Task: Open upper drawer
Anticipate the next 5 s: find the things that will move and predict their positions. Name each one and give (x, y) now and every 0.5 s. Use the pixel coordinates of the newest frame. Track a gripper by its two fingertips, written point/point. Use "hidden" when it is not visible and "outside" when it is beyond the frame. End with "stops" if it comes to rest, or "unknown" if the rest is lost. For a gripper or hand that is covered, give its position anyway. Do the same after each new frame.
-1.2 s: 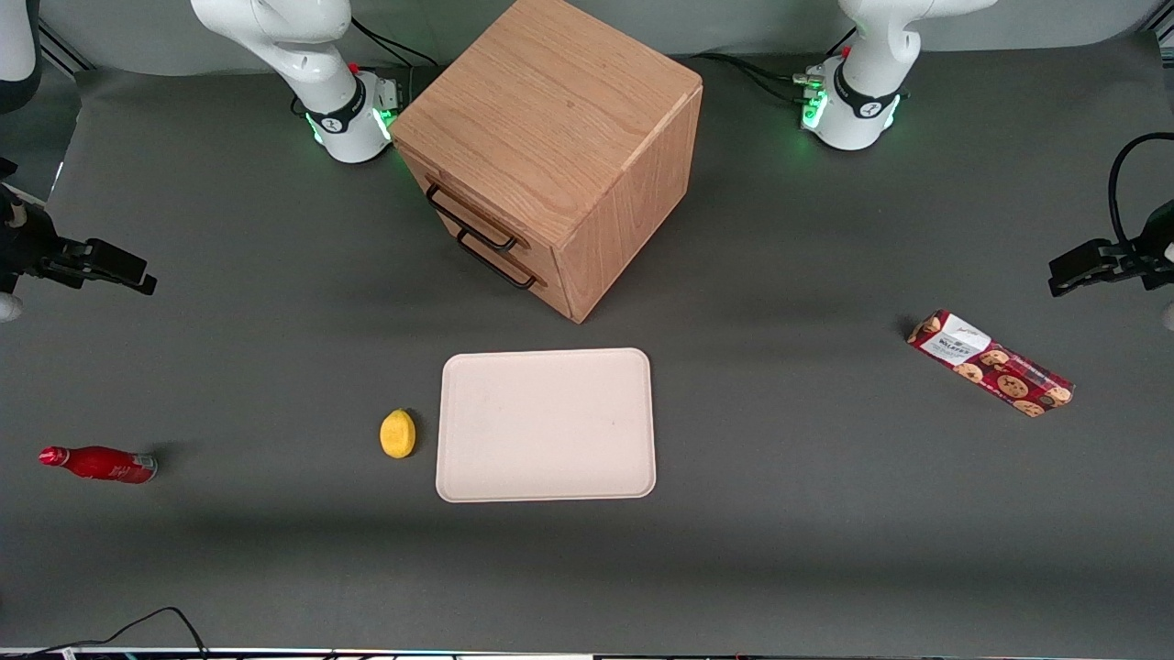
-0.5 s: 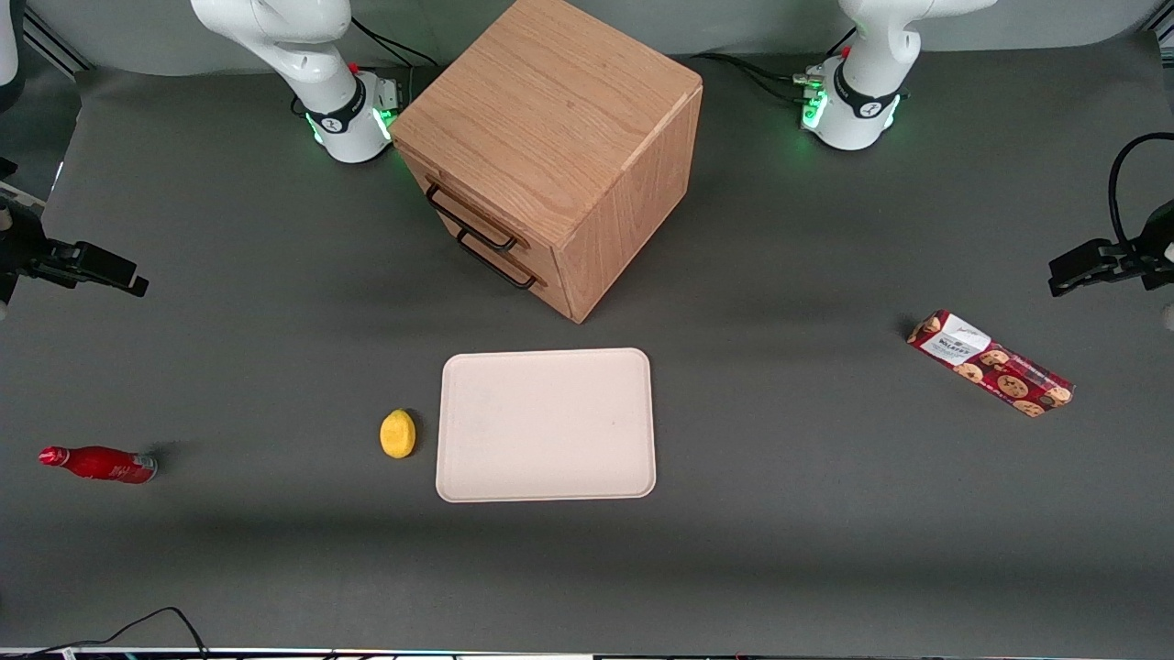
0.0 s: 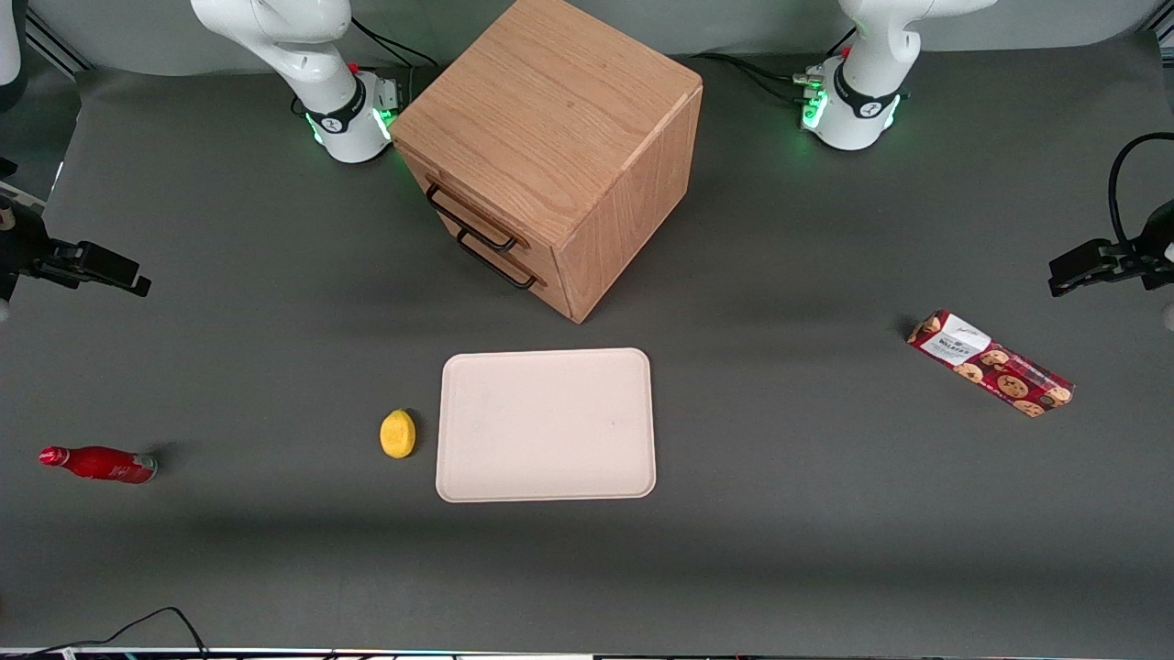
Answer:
gripper: (83, 283)/(146, 290) (125, 273)/(190, 273) (253, 236)/(322, 216) (362, 193)/(424, 159) (381, 213)/(435, 173) (407, 240)/(453, 201) (419, 255)/(460, 216) (431, 258)/(470, 220) (436, 255)/(474, 217) (440, 260)/(476, 222) (432, 272)/(467, 234)

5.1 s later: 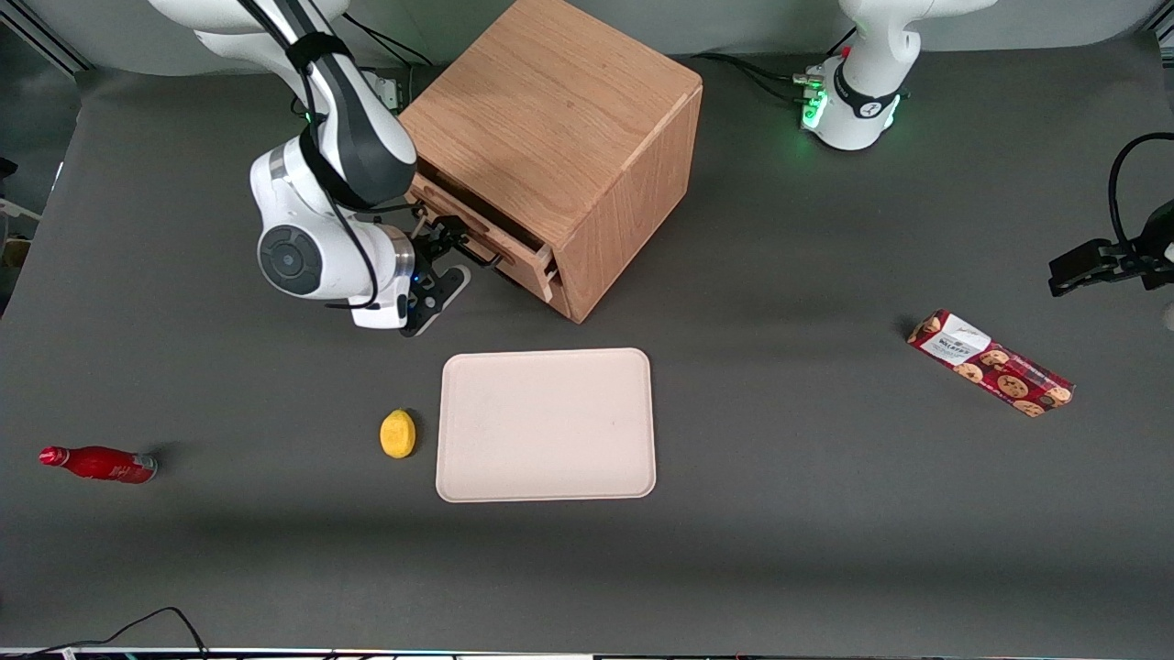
wooden upper drawer with black handle: (530, 170) (508, 194) (488, 217) (474, 231) (462, 244) (450, 256) (441, 265) stops
gripper: (429, 277)/(463, 238) (405, 302)/(439, 263) (393, 321)/(425, 282) (377, 341)/(408, 302) (367, 353)/(398, 313) (351, 362)/(382, 323) (340, 375)/(371, 335) (335, 380)/(365, 340) (312, 371)/(345, 328) (213, 308)/(270, 278) (126, 273)/(191, 265)

